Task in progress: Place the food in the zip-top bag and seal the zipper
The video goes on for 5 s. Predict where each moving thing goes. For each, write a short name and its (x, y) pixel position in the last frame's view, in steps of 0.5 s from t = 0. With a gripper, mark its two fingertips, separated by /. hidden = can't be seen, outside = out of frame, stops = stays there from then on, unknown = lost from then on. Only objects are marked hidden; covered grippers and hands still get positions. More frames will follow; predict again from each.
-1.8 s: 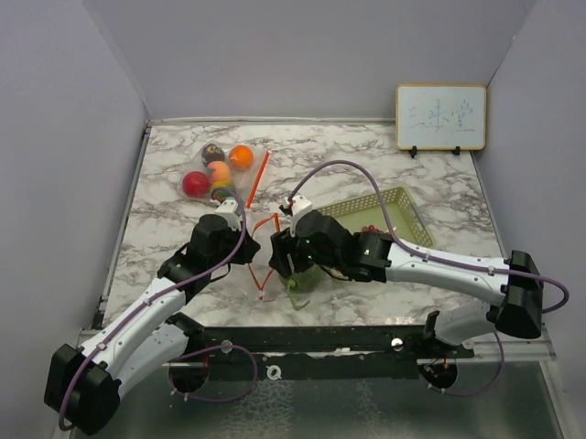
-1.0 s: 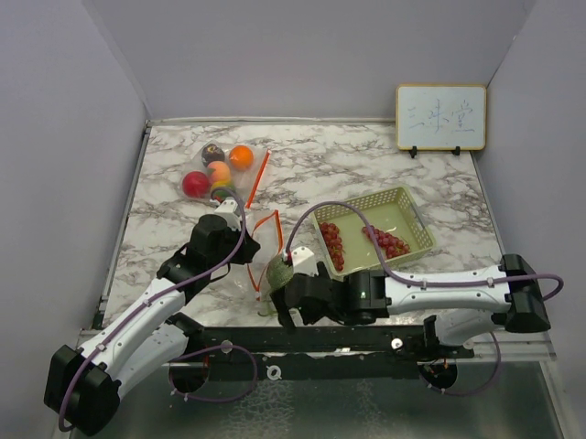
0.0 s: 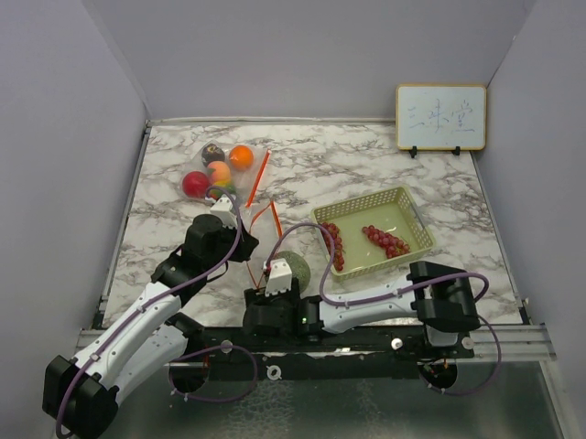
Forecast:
green netted melon: (291, 270) (288, 266) (302, 273) (285, 243) (292, 233) (305, 240) (303, 251) (299, 261) (287, 256) (291, 267) (290, 266)
clear zip-top bag with orange zipper: (255, 247) (255, 246) (255, 249) (259, 250) (265, 261) (269, 270) (266, 269) (262, 266) (261, 269) stops
robot's left gripper: (258, 240)/(258, 240) (257, 240)/(258, 240) (257, 240)/(258, 240) (264, 240)/(265, 240) (281, 249)/(281, 249) (287, 255)/(287, 255) (281, 255)/(281, 255) (272, 252)/(273, 252) (271, 258)/(271, 258) (272, 263)/(272, 263) (268, 259)/(268, 259)
robot's right gripper: (250, 308)/(279, 301) (269, 301)/(275, 300) (293, 286)/(295, 286) (275, 262)/(277, 260) (279, 256)/(280, 253) (288, 263)/(290, 261) (291, 285)/(292, 283) (292, 279)/(293, 278) (280, 279)/(281, 277) (275, 287)/(276, 285) (269, 294)/(271, 292)

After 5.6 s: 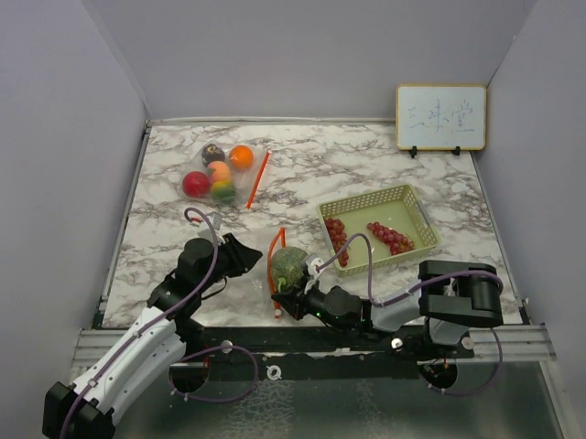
green netted melon: (290, 267) (290, 267) (290, 267) (290, 267) (290, 267) (291, 268) (293, 270) (283, 277) (293, 267) (294, 261) (308, 245)
robot's left gripper: (256, 254)/(261, 253) (258, 257)/(265, 256) (267, 253)/(274, 252) (270, 246)/(280, 244) (274, 249)/(277, 249) (272, 247)/(273, 247) (266, 245)/(267, 245) (266, 249)/(266, 249) (267, 244)/(267, 244) (275, 253)/(275, 253) (279, 247)/(280, 247)
robot's right gripper: (272, 294)/(273, 293) (272, 295)/(274, 293) (272, 295)/(273, 293) (272, 295)/(273, 294) (272, 295)/(274, 294) (276, 293)/(277, 292) (279, 288)/(279, 287) (271, 300)/(272, 298) (280, 285)/(280, 284) (273, 290)/(274, 289) (288, 261)/(289, 260)

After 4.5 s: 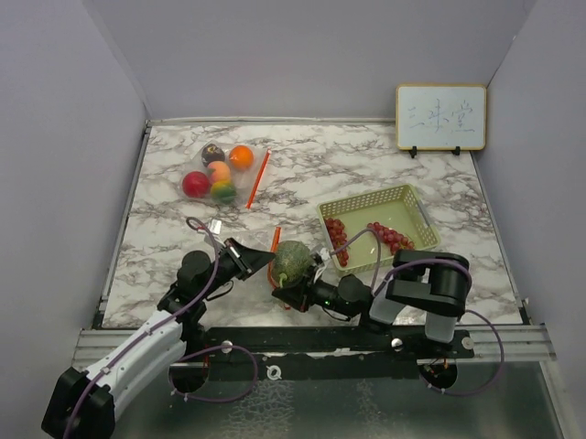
green netted melon: (293, 262) (307, 246) (321, 235) (312, 243) (311, 252) (302, 253) (302, 236) (304, 223) (307, 221) (311, 220) (294, 220)
clear zip-top bag with orange zipper: (257, 266) (264, 267) (279, 256) (286, 255) (279, 249) (276, 243) (286, 235) (292, 222) (295, 219) (298, 219) (287, 220)
robot's left gripper: (274, 254)/(274, 254) (279, 247)/(279, 247) (294, 231)/(294, 231) (301, 233)/(301, 233) (298, 228)/(297, 228) (299, 236)/(299, 236) (304, 245)/(304, 244) (305, 251)/(305, 251) (307, 253)/(307, 253) (304, 258)/(304, 258) (304, 252)/(304, 252)
robot's right gripper: (273, 291)/(273, 290) (287, 262)/(288, 260) (306, 248)/(307, 246) (293, 266)/(294, 264) (296, 275)/(297, 273) (272, 271)/(272, 269) (275, 264)/(275, 262) (282, 245)/(283, 243) (290, 258)/(291, 256) (297, 243)/(298, 241) (281, 230)/(282, 229)

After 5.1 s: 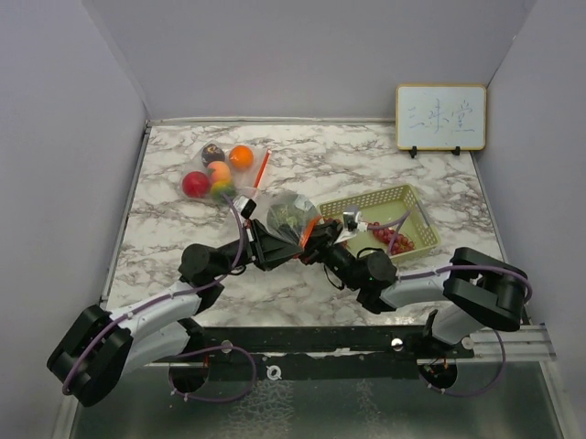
green netted melon: (291, 219) (306, 210) (306, 215) (307, 229) (292, 243) (281, 249) stops
clear zip-top bag with orange zipper: (285, 219) (294, 218) (294, 222) (294, 234) (288, 244) (282, 249) (282, 252) stops
red grape bunch: (337, 241) hidden hidden (337, 241) (337, 241) (337, 241) (336, 243) (332, 244) (317, 240) (298, 240) (281, 251)
robot's left gripper: (303, 249)/(303, 248) (298, 260)/(298, 260) (302, 252)/(301, 252) (295, 245)/(295, 244) (274, 246)/(274, 246) (260, 245)/(260, 245) (263, 251)/(263, 251) stops
robot's right gripper: (281, 225)/(282, 224) (302, 210)/(303, 209) (286, 209)/(287, 209) (282, 229)/(297, 222) (296, 264)/(313, 250) (322, 228)/(351, 225) (329, 223)/(354, 222) (327, 233)/(341, 232) (334, 208)/(336, 207) (296, 234)/(297, 232) (278, 239)/(282, 234)

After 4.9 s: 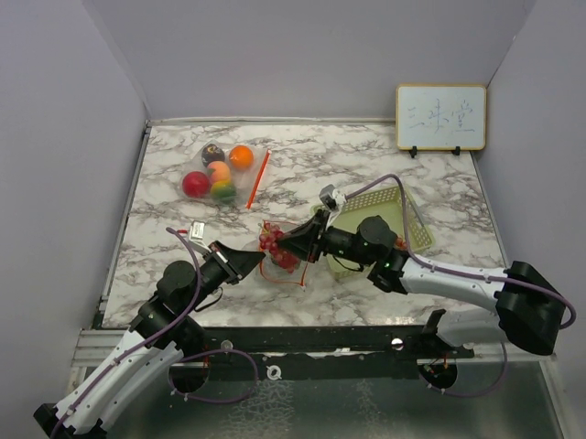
green netted melon: (284, 251) (284, 251) (284, 251) (283, 251) (282, 251) (282, 252) (272, 258) (247, 275) (244, 275) (244, 273) (255, 270)
clear zip-top bag with orange zipper: (283, 253) (283, 255) (282, 256) (281, 257) (281, 258) (280, 258) (274, 261) (260, 268) (261, 268) (263, 268) (270, 265)
red grape bunch: (277, 248) (294, 263) (293, 265) (292, 267) (291, 268) (289, 269) (285, 268) (277, 267) (278, 268) (279, 270) (282, 273)
red grape bunch: (385, 239) (382, 237) (381, 238) (371, 230) (360, 221) (320, 230) (278, 244) (273, 243) (274, 250) (276, 258) (282, 264)
robot's left gripper: (263, 253)/(264, 253) (264, 253)/(264, 253) (263, 253)/(264, 253) (262, 252)/(262, 252) (262, 253)/(262, 253) (263, 253)/(263, 253) (263, 251)/(263, 251) (259, 236)/(259, 235) (261, 236)/(262, 236) stops
robot's right gripper: (276, 239)/(277, 237) (294, 236)/(306, 226) (352, 220)/(380, 227) (364, 236)/(395, 237) (368, 234)/(371, 234) (296, 235)/(297, 232) (271, 250)/(273, 248) (269, 242)/(272, 240) (258, 259)/(284, 240) (288, 255)/(313, 242) (294, 254)/(305, 249)

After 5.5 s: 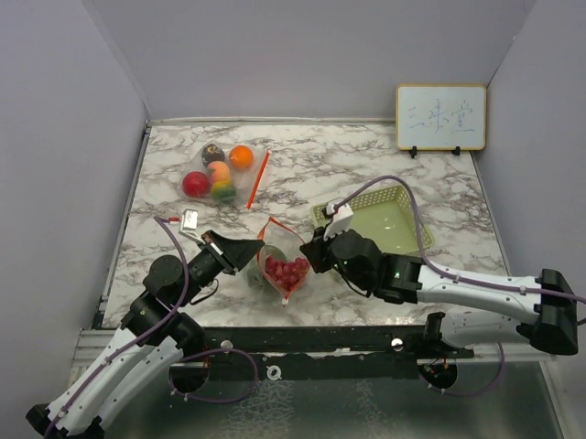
green netted melon: (266, 266) (290, 254) (293, 241) (290, 231) (290, 232) (278, 234) (276, 246) (278, 254) (276, 251) (277, 238) (279, 222)
clear zip-top bag with orange zipper: (277, 262) (287, 263) (295, 243) (291, 234) (292, 237) (287, 241) (282, 253) (281, 262) (286, 262) (288, 250) (287, 234)
red grape bunch: (286, 275) (292, 279) (298, 263) (296, 252) (295, 254) (287, 256) (284, 270) (283, 281) (281, 282) (281, 269) (283, 251)
red grape bunch: (287, 269) (279, 275) (290, 264) (288, 254) (287, 256) (286, 253) (287, 264) (291, 275) (299, 277) (305, 263) (307, 242)
light green plastic basket: (372, 231) (385, 226) stops
robot's left gripper: (263, 240)/(263, 240) (258, 236)/(275, 240) (257, 262)/(265, 269) (267, 277)/(279, 279) (263, 254)/(279, 250) (271, 228)/(271, 228) (285, 228)/(286, 229) (268, 213)/(293, 228) (252, 229)/(271, 253) (260, 240)/(279, 268) (261, 231)/(282, 259)
robot's right gripper: (301, 245)/(302, 245) (299, 242)/(301, 242) (304, 210)/(305, 211) (300, 200)/(302, 200) (299, 205)/(300, 205) (310, 212)/(311, 212) (296, 285)/(303, 282) (288, 282)/(304, 270) (280, 279)/(284, 276) (284, 212)/(285, 212) (270, 209)/(271, 209)

